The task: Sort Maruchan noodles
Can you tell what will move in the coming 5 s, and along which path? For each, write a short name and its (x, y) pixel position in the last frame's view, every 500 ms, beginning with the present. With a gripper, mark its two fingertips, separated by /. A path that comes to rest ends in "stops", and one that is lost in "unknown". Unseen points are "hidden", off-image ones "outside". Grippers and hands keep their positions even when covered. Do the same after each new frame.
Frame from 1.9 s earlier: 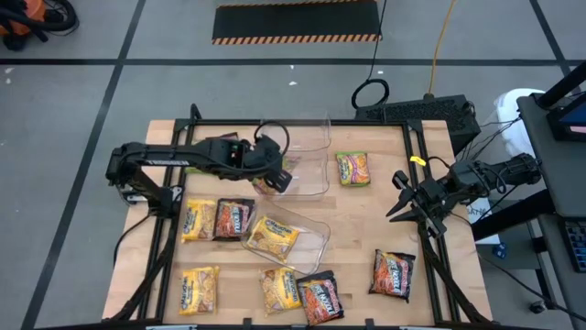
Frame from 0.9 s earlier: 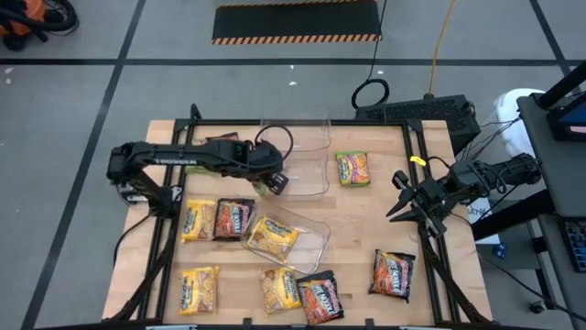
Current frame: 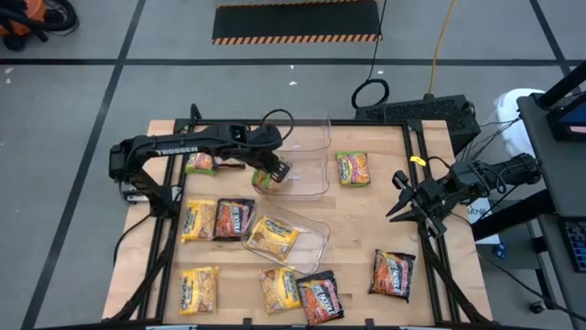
robot's left gripper: (278, 165)/(278, 165) (284, 169)/(284, 169) (281, 167)/(281, 167) (270, 168)/(270, 168) (269, 166)/(270, 167) (268, 163)/(270, 164) (275, 163)/(277, 165) (263, 174)/(264, 177) (244, 220)/(245, 223) (235, 241)/(236, 243) (231, 242)/(232, 244)
robot's right gripper: (389, 222)/(386, 218) (389, 222)/(386, 218) (388, 222)/(386, 218) (388, 222)/(386, 218) (388, 222)/(386, 218) (389, 222)/(386, 218) (381, 211)/(379, 207) (357, 213)/(356, 210) (345, 234)/(344, 231) (346, 245)/(345, 242) (343, 248)/(342, 245)

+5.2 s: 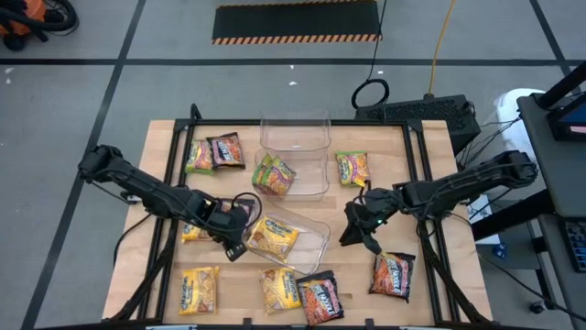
clear plastic container: (286, 237) (287, 237) (288, 236) (287, 236) (286, 234) (283, 231) (281, 226) stops
yellow noodle packet: (273, 237) (275, 237) (274, 236) (274, 234) (273, 233) (271, 232) (268, 229) stops
robot's left gripper: (238, 243)/(239, 245) (241, 242)/(243, 245) (242, 242)/(243, 245) (242, 243)/(243, 245) (241, 245)/(243, 247) (244, 248)/(245, 250) (250, 253)/(251, 255) (250, 253)/(251, 255) (249, 254)/(250, 256) (231, 238)/(232, 241) (225, 220)/(226, 223)
robot's right gripper: (340, 245)/(339, 242) (333, 249)/(332, 246) (330, 256)/(329, 253) (324, 254)/(323, 251) (324, 246)/(323, 244) (321, 237)/(320, 235) (318, 229)/(318, 226) (317, 222)/(317, 220) (323, 213)/(322, 211) (324, 212)/(323, 209) (322, 209)/(321, 206)

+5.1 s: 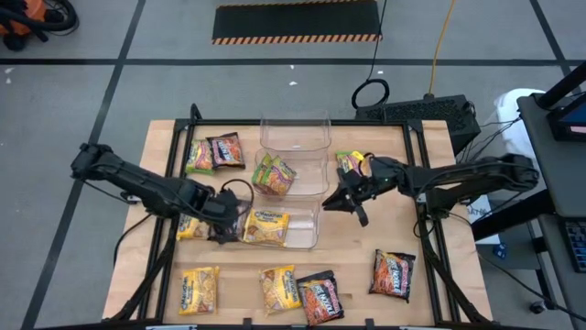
robot's left gripper: (226, 218)/(228, 221) (234, 213)/(235, 216) (243, 214)/(244, 216) (247, 214)/(248, 217) (234, 238)/(235, 241) (226, 257)/(227, 259) stops
robot's right gripper: (323, 208)/(322, 205) (333, 202)/(332, 199) (336, 203)/(334, 199) (336, 203)/(334, 199) (346, 211)/(344, 208) (357, 209)/(356, 206) (364, 197)/(365, 194) (364, 192)/(366, 187) (366, 188)/(367, 182) (369, 189)/(369, 182) (367, 182)/(367, 176)

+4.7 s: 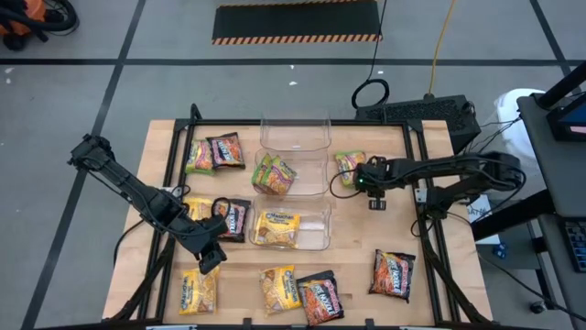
green noodle packet: (352, 168) (346, 165) (341, 166) (338, 166) (339, 166) (344, 166) stops
robot's left gripper: (225, 258)/(226, 261) (227, 260)/(228, 262) (229, 262)/(230, 264) (229, 262)/(230, 264) (230, 262)/(230, 264) (232, 259)/(233, 261) (241, 243)/(242, 245) (272, 223)/(273, 226) (289, 202)/(289, 205) (289, 204)/(289, 205) (291, 183)/(291, 187)
robot's right gripper: (369, 188)/(369, 182) (368, 178)/(369, 171) (354, 177)/(355, 171) (354, 179)/(355, 176) (353, 177)/(353, 177) (360, 173)/(361, 173) (363, 171)/(363, 171) stops

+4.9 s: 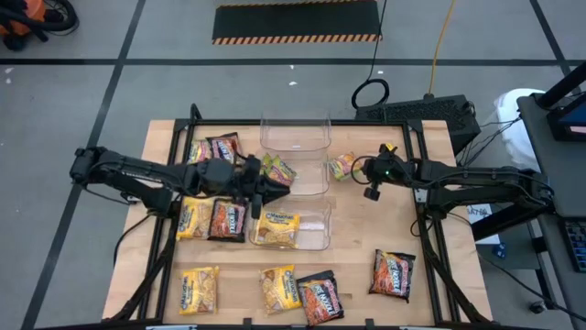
robot's left gripper: (291, 188)/(291, 192) (293, 180)/(294, 185) (315, 181)/(317, 185) (332, 169)/(334, 173) (334, 166)/(336, 170) (338, 166)/(340, 170) (336, 158)/(337, 162) stops

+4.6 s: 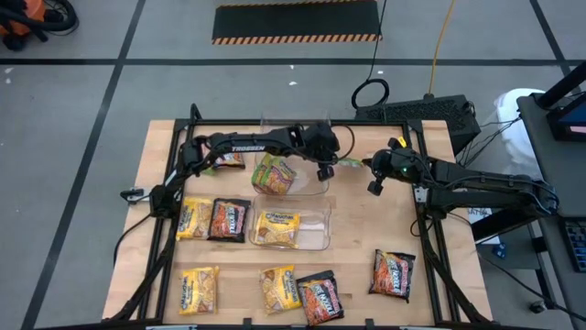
green noodle packet: (348, 162) (348, 163) (349, 165) (349, 165) (349, 165) (352, 166) (358, 164) (357, 161) (351, 165) (337, 167) (313, 171)
robot's left gripper: (335, 155)/(336, 160) (337, 160)/(338, 164) (341, 162)/(342, 166) (340, 161)/(341, 165) (340, 163)/(340, 163) (341, 161)/(341, 161) (346, 153)/(346, 153) (343, 155)/(343, 155) (337, 159)/(337, 159) (330, 152)/(330, 152) (321, 153)/(321, 153)
robot's right gripper: (363, 161)/(363, 161) (360, 162)/(360, 162) (361, 162)/(361, 162) (361, 162)/(361, 162) (361, 162)/(361, 162) (361, 160)/(361, 160) (362, 152)/(362, 152) (360, 148)/(360, 148) (356, 152)/(356, 152) (344, 156)/(344, 156) (334, 155)/(334, 155)

